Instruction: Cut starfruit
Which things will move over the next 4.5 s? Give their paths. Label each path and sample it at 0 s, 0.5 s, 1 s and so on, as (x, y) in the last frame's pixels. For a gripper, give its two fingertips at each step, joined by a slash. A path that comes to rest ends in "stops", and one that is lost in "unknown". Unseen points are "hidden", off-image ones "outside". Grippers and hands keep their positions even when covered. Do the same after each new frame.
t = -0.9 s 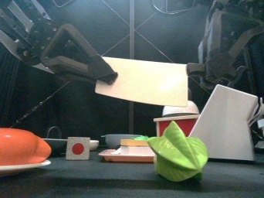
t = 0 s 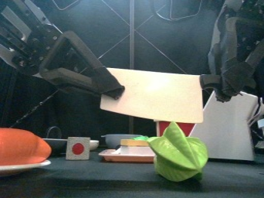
toy cleaver with black handle: (160, 95) (162, 97) (163, 103) (163, 112) (162, 119) (162, 122) (162, 124) (162, 126) (161, 131) (159, 135)
green toy starfruit: (179, 153) (179, 153) (179, 153) (178, 153) (177, 152) (176, 153) (175, 153) (175, 154) (182, 155) (191, 158)
robot's left gripper: (112, 79)/(109, 73) (111, 79)/(108, 73) (111, 86)/(107, 81) (109, 100)/(105, 97) (110, 105)/(107, 102) (110, 108)/(106, 105) (110, 108)/(107, 105) (109, 111)/(106, 109) (109, 112)/(105, 110) (107, 117)/(104, 115)
robot's right gripper: (234, 77)/(225, 87) (244, 78)/(233, 88) (245, 86)/(234, 95) (239, 101)/(230, 106) (230, 106)/(223, 111) (230, 110)/(222, 114) (230, 112)/(223, 116) (231, 115)/(223, 119) (231, 117)/(223, 121) (232, 127)/(224, 129)

